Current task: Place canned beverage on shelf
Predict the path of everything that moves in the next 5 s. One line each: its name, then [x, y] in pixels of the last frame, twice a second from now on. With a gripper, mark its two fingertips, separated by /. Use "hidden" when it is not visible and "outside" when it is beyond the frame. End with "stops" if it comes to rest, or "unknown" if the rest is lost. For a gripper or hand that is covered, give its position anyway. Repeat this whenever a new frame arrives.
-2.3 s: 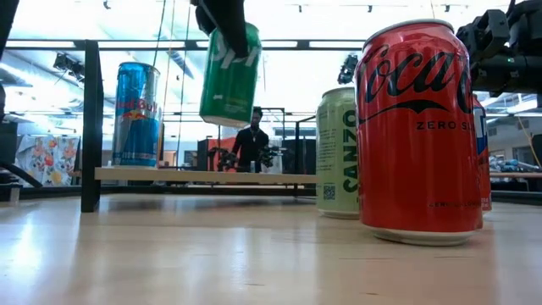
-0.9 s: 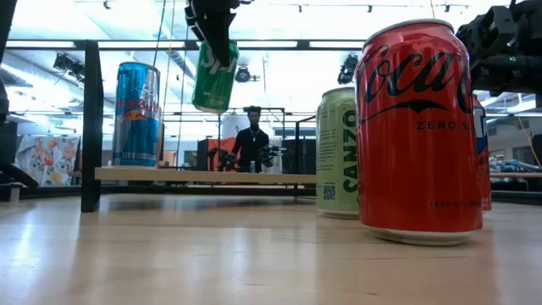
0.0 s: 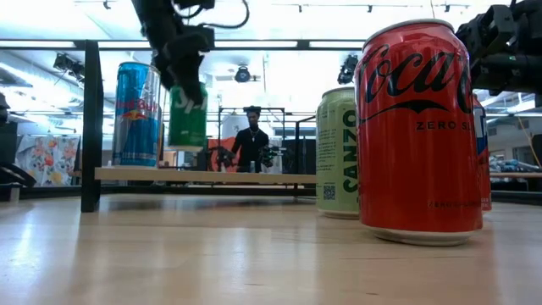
green Sprite can: [188, 116] [185, 131] [186, 135] [188, 134] stops
robot's left gripper: [190, 107]/[201, 103] [186, 126]/[196, 122] [186, 126]/[196, 122] [190, 125]/[201, 120] [187, 134]/[197, 130] [187, 135]/[199, 131] [189, 135]/[201, 130] [197, 110]/[209, 102] [211, 85]/[221, 75] [235, 56]/[244, 37] [262, 68]/[269, 44]

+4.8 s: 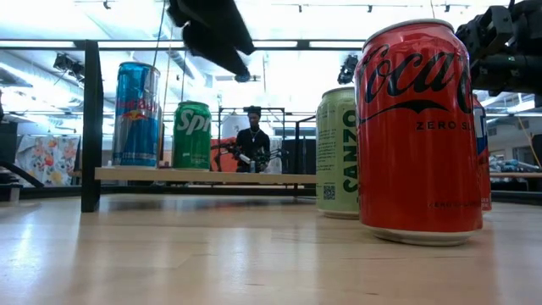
pale green Sanzo can: [350, 152] [350, 152] [350, 152] [350, 152] [350, 152] [350, 152] [344, 153] [341, 153] [333, 145] [302, 122] [263, 100]
robot's left gripper: [248, 74]/[254, 52] [283, 64]/[292, 38] [322, 36]/outside [332, 63]/[363, 25] [339, 90]/[379, 66] [344, 98]/[383, 82] [332, 119]/[369, 110] [330, 125]/[357, 118] [326, 121]/[349, 114] [300, 91]/[318, 79] [264, 74]/[276, 68]

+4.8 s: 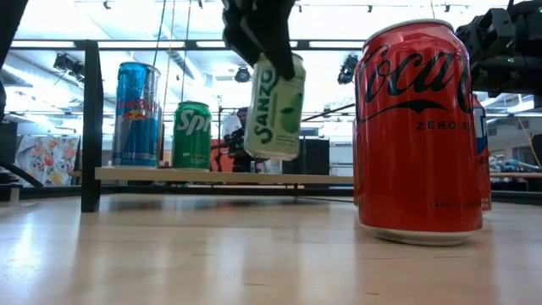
pale green Sanzo can: [275, 106] [246, 91] [232, 95] [218, 110] [208, 125] [205, 129] [203, 128] stops
robot's left gripper: [276, 82]/[289, 76] [247, 68]/[257, 64] [237, 71]/[244, 69] [213, 90]/[222, 85] [207, 112]/[217, 106] [205, 114]/[216, 107] [204, 108]/[214, 100] [202, 108]/[214, 100] [201, 108]/[214, 98] [199, 104]/[210, 95] [237, 60]/[255, 38]

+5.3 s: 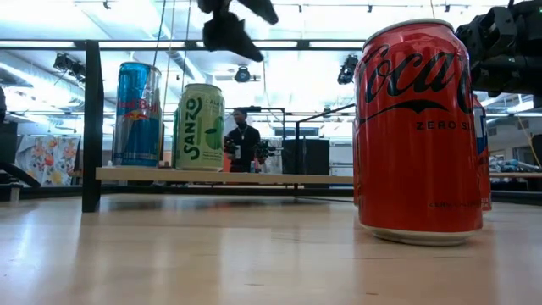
red Coca-Cola Zero can: [418, 132] [418, 132] [418, 132] [418, 132] [418, 132] [388, 107] [358, 82] [335, 59] [312, 82] [288, 101] [267, 103]
robot's left gripper: [261, 59]/[275, 22] [314, 53]/outside [367, 28]/outside [409, 46]/outside [408, 100]/[452, 53] [410, 127]/[451, 99] [400, 116]/[431, 89] [339, 63]/[353, 40] [317, 82]/[326, 70] [296, 101]/[303, 96] [275, 95]/[280, 91]

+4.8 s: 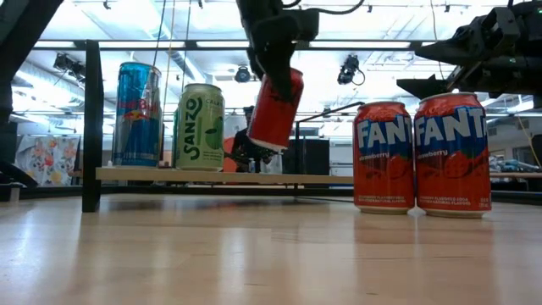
red Coca-Cola Zero can: [275, 109] [262, 100] [258, 110] [247, 123] [239, 132] [236, 137] stops
robot's left gripper: [283, 104]/[289, 100] [265, 97]/[271, 95] [270, 107]/[279, 102] [242, 114]/[254, 108] [236, 132]/[249, 125] [232, 137]/[245, 131] [231, 137]/[246, 130] [241, 120]/[255, 113] [257, 95]/[268, 85] [272, 93]/[285, 77] [304, 103]/[319, 80]

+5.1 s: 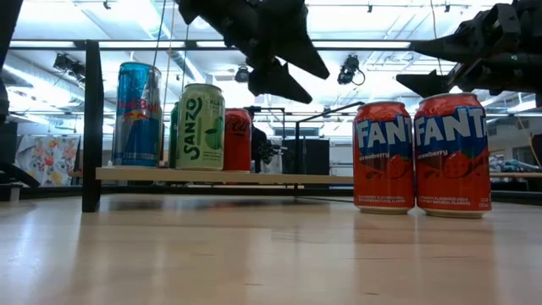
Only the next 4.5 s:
strawberry Fanta can: [384, 158] [384, 158] [384, 158] [384, 158] [384, 158] [381, 156] [361, 147] [320, 124] [281, 111] [272, 116]
robot's left gripper: [310, 99]/[327, 75] [362, 75]/[382, 50] [384, 92]/[408, 67] [389, 103]/[412, 89] [380, 135]/[400, 129] [379, 137]/[396, 131] [361, 126]/[374, 122] [318, 107]/[326, 105] [283, 94]/[296, 91] [265, 106]/[281, 104]

